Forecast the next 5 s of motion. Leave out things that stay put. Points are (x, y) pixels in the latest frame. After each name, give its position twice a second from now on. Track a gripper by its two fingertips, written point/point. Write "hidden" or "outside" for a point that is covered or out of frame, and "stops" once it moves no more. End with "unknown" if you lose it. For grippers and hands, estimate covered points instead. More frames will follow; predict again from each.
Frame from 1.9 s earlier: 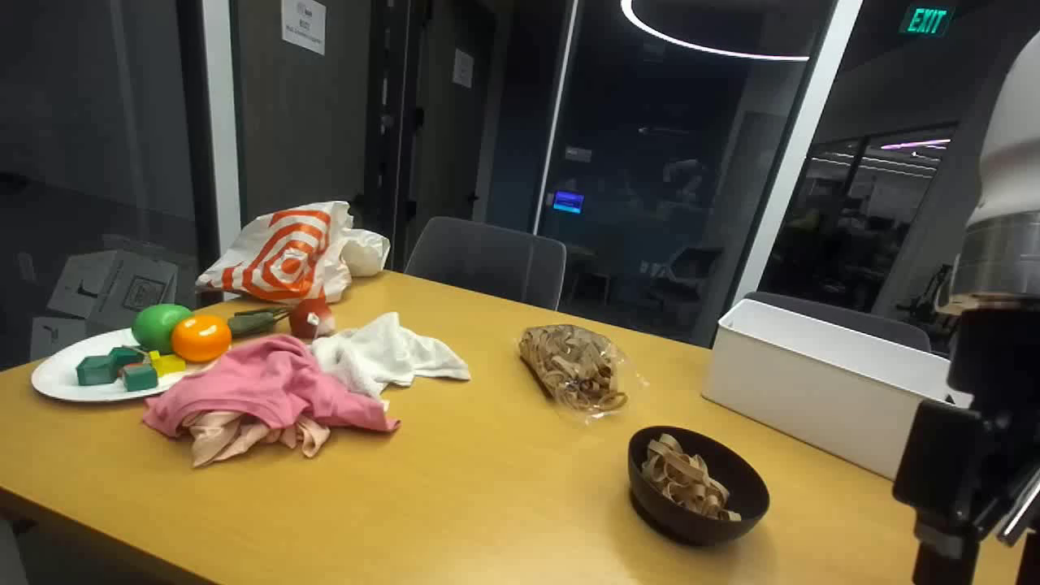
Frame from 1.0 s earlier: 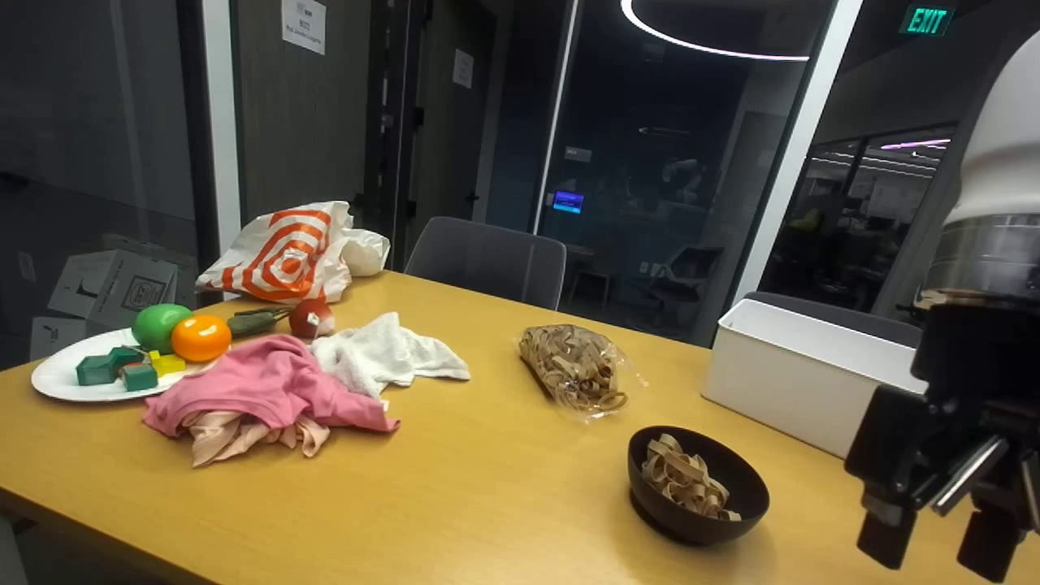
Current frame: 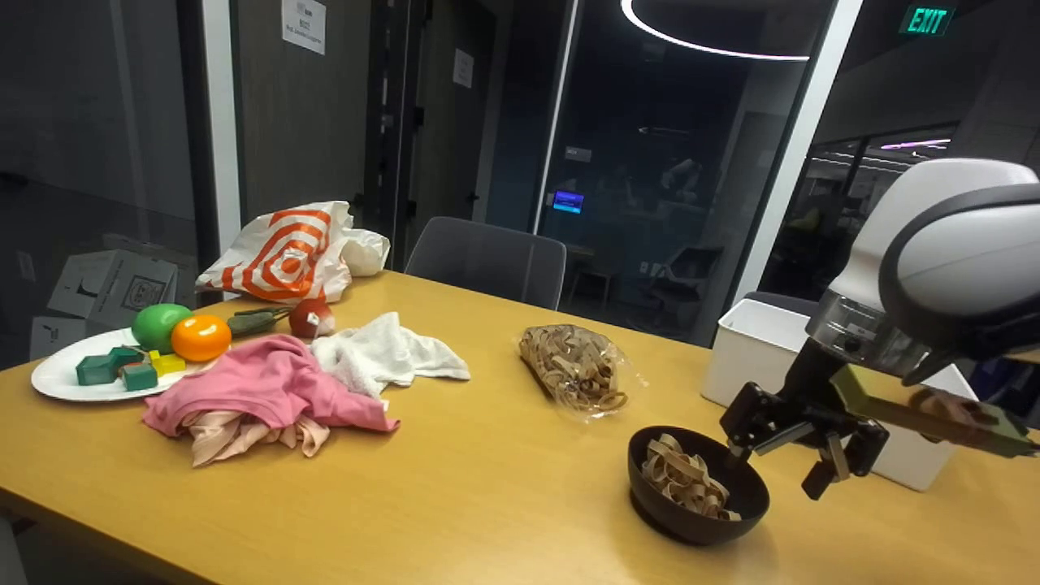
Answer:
tan rubber band: (691, 471) (691, 471) (691, 471) (691, 471) (691, 471) (691, 471) (691, 471) (695, 482) (695, 481) (693, 456) (676, 424)
gripper: (806, 493)/(733, 474) (798, 472)/(729, 455) (752, 434)/(689, 426) (717, 437)/(656, 431) (715, 463)/(653, 458) (720, 486)/(657, 480) (720, 489)/(658, 483) (703, 487)/(674, 483) (692, 479)/(687, 478) (700, 444)/(694, 443) (681, 407)/(676, 407)

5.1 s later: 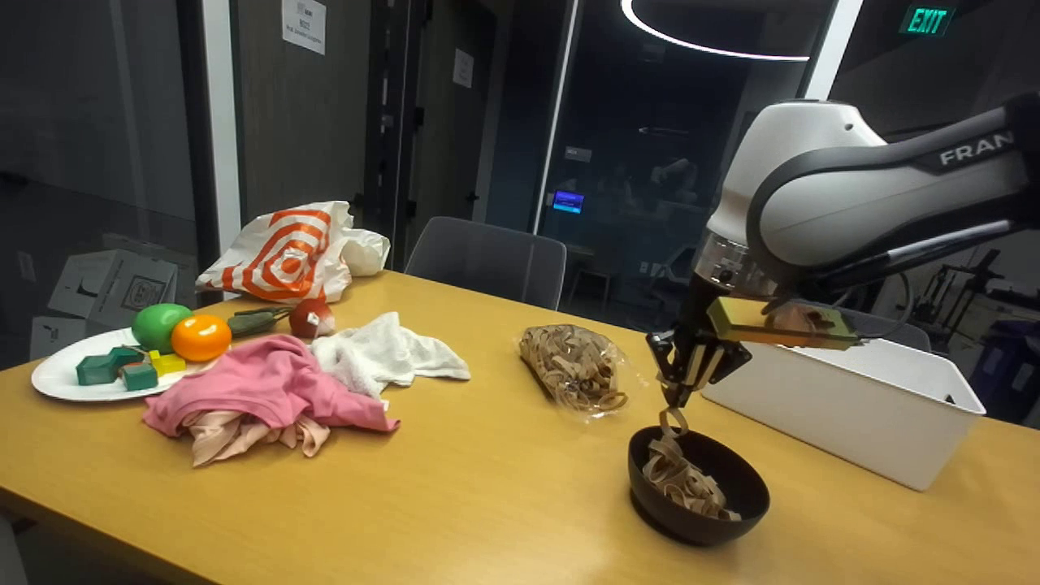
tan rubber band: (673, 419) (635, 387) (609, 405) (600, 406) stops
gripper: (677, 402)/(671, 402) (640, 369)/(635, 369) (606, 389)/(601, 389) (615, 400)/(610, 401) (604, 379)/(601, 379) (601, 387)/(589, 387) (614, 377)/(572, 377) (641, 381)/(587, 378) (685, 385)/(623, 380) (724, 439)/(657, 428) (742, 475)/(675, 456)

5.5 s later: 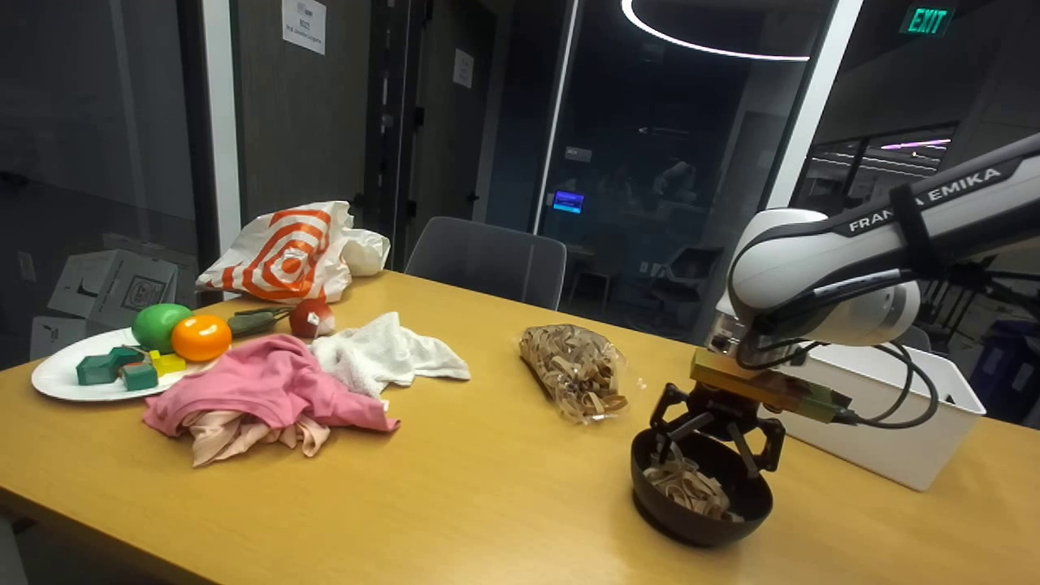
clump of tan rubber bands: (684, 478) (687, 481) (691, 483) (696, 485) (703, 465) (700, 426) (661, 414) (618, 413) (601, 403) (589, 392) (581, 389)
gripper: (732, 489)/(664, 464) (729, 502)/(661, 480) (700, 505)/(664, 493) (689, 498)/(680, 495) (712, 470)/(704, 468) (715, 423)/(707, 422) (670, 405)/(662, 404) (623, 410)/(617, 409) (615, 398)/(608, 399) (604, 381)/(598, 381) (592, 382)/(571, 383)

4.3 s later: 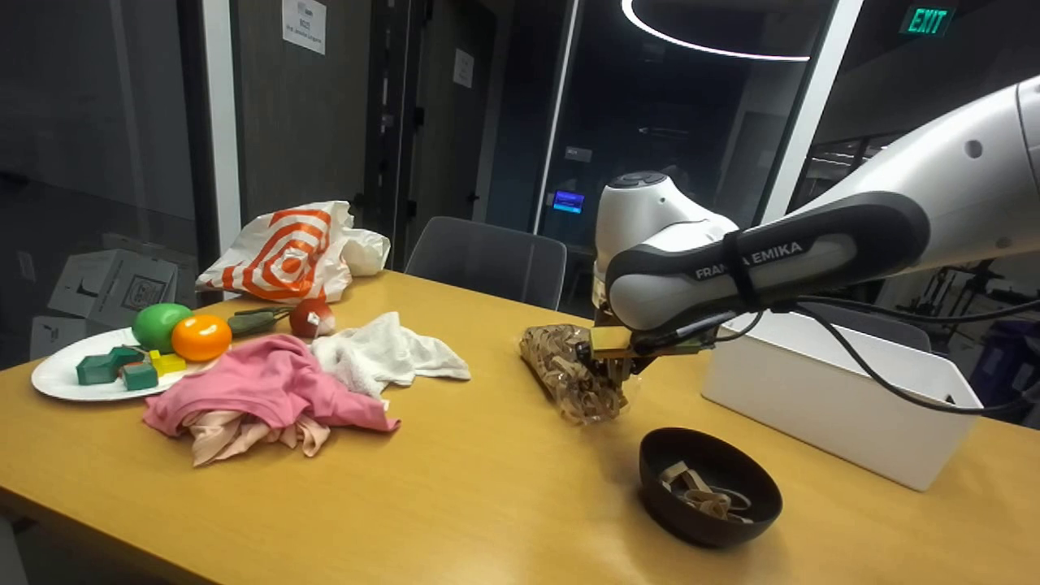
gripper: (616, 388)/(610, 388) (588, 379)/(580, 379) (606, 378)/(570, 379) (621, 369)/(571, 370) (667, 384)/(611, 385) (731, 414)/(667, 413) (745, 474)/(677, 465) (730, 503)/(662, 487) (703, 502)/(655, 488) (681, 494)/(670, 491) (685, 487)/(680, 486)

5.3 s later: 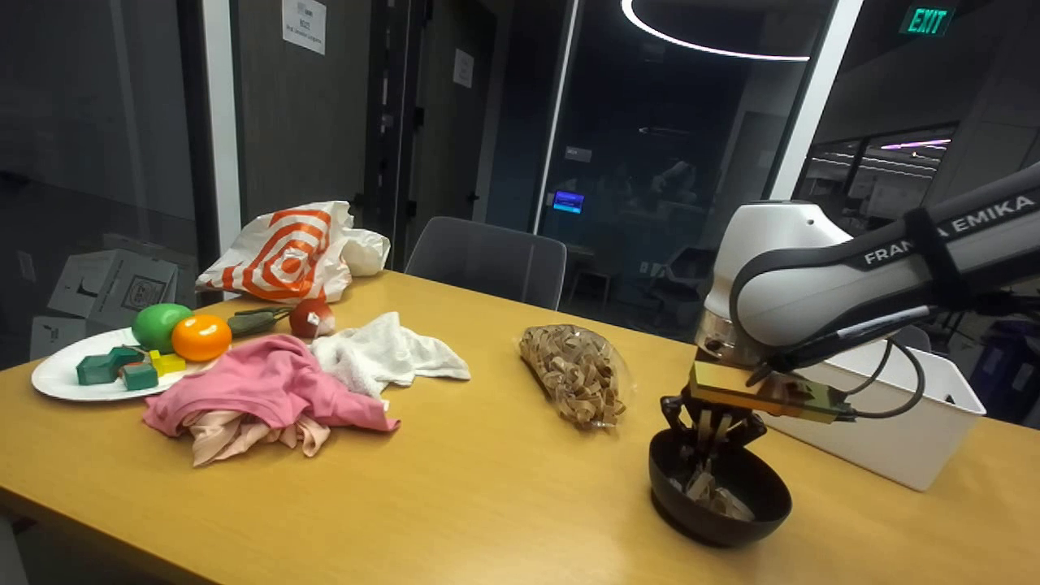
clump of tan rubber bands: (699, 484) (711, 459) (709, 418) (666, 403) (619, 410) (610, 410) (605, 395) (604, 387) (607, 391) stops
tan rubber band: (697, 491) (707, 465) (704, 427) (661, 412) (613, 418) (605, 422) (604, 436) (603, 445) stops
gripper: (696, 468)/(693, 467) (711, 439)/(707, 438) (714, 395)/(710, 395) (664, 385)/(660, 385) (621, 392)/(616, 392) (614, 397)/(609, 397) (613, 373)/(609, 373) (607, 375)/(598, 376) (621, 374)/(583, 373) (640, 378)/(589, 374) (674, 385)/(619, 379)

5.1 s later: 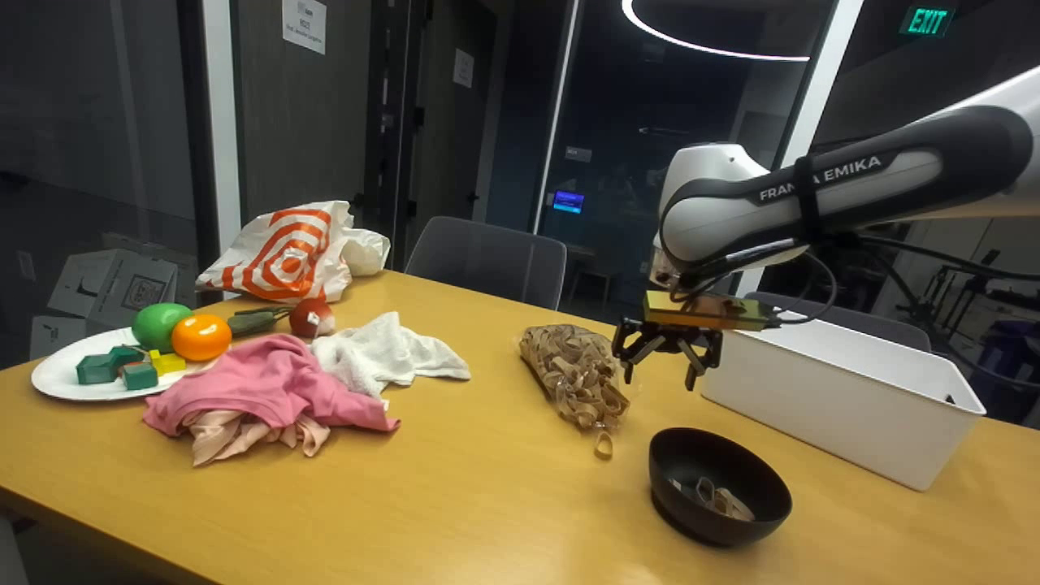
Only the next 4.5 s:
gripper: (688, 387)/(631, 382) (733, 425)/(669, 417) (745, 441)/(674, 427) (743, 449)/(671, 431) (746, 461)/(676, 445) (755, 491)/(685, 473) (753, 526)/(681, 503) (734, 526)/(687, 509) (707, 512)/(700, 510) (703, 504)/(699, 502)

